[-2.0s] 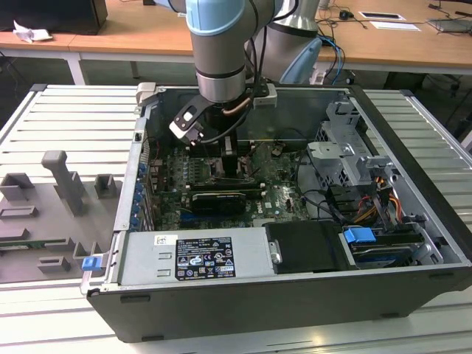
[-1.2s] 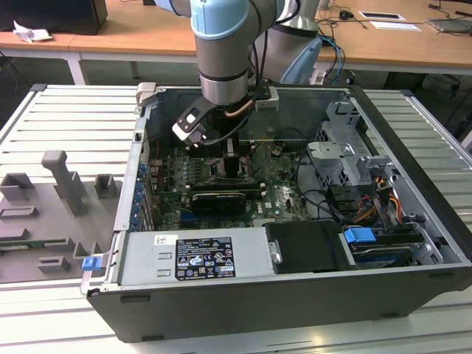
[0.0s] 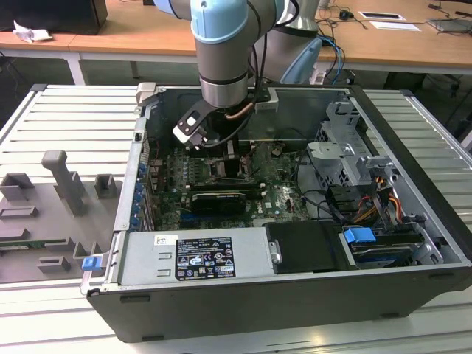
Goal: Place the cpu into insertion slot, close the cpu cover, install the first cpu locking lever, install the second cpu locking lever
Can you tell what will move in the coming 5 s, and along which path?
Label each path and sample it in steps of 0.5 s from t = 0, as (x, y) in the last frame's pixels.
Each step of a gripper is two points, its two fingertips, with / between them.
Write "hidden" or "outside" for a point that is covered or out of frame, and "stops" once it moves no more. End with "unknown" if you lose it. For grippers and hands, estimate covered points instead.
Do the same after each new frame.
gripper: (232, 180)/(230, 165) (232, 181)/(230, 164) (232, 180)/(230, 163) (232, 178)/(230, 161) (233, 175)/(230, 158) (232, 172)/(231, 161) (232, 168)/(232, 167) stops

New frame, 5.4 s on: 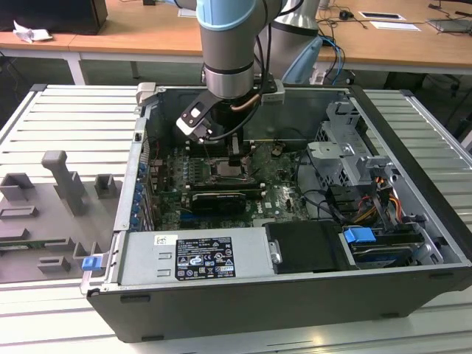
gripper: (235, 167)/(235, 167) (235, 167)/(235, 167) (235, 167)/(235, 167) (235, 166)/(235, 166) (235, 166)/(235, 166) (235, 165)/(235, 165) (235, 164)/(235, 164) (235, 162)/(235, 162) (236, 161)/(236, 160) stops

